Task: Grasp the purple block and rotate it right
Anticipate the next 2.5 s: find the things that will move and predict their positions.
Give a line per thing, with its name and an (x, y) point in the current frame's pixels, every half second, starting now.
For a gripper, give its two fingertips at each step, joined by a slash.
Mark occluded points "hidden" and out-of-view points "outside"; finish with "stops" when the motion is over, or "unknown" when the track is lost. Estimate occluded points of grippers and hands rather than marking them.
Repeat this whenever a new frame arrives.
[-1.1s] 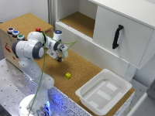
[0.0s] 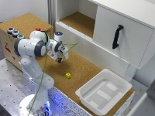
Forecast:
purple block: (61, 60) (61, 58) (61, 57) (61, 56) (62, 54) (63, 54)
gripper: (62, 58)/(60, 56) (63, 54)/(61, 53) (63, 53)/(61, 52) (63, 52)/(63, 50) (64, 52)/(65, 50) (63, 52)/(65, 51)

